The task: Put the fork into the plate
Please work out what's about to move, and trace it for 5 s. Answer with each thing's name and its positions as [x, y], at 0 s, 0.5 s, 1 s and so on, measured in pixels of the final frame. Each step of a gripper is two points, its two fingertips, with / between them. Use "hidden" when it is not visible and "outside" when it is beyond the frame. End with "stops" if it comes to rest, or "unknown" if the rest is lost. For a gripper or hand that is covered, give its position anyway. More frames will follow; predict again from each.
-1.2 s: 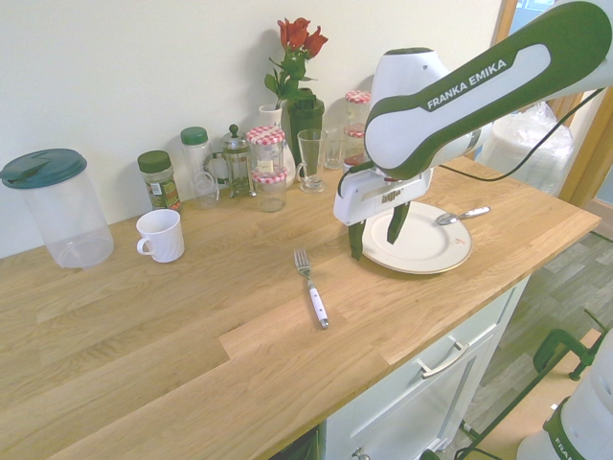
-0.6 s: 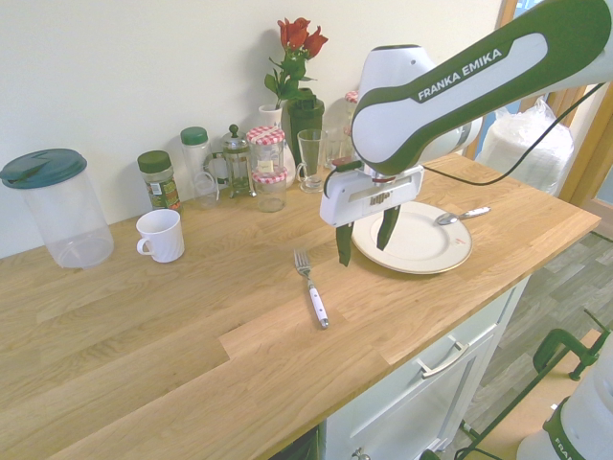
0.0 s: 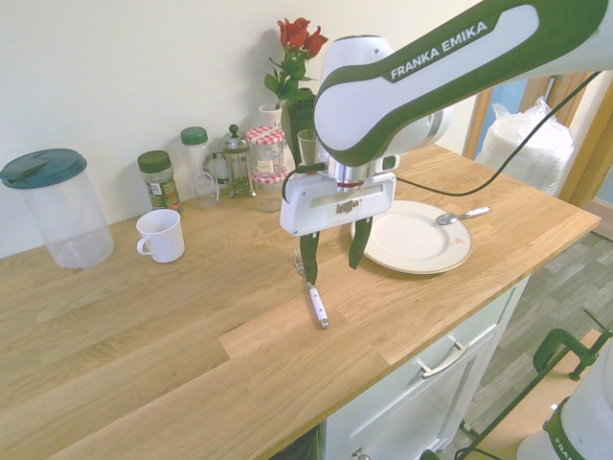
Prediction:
white-handled fork: [312, 289] [312, 289] [312, 289] [309, 290] [305, 291] [306, 287] [339, 263] [393, 239] [412, 239] stops
robot gripper with green fingers: [312, 285]/[352, 268] [300, 306]/[342, 289] [296, 312]/[332, 298] [298, 309]/[325, 299] [301, 306]/[318, 300] [308, 298]/[317, 295] [340, 275]/[348, 273] [394, 254]/[403, 254] [413, 253]/[422, 254] stops

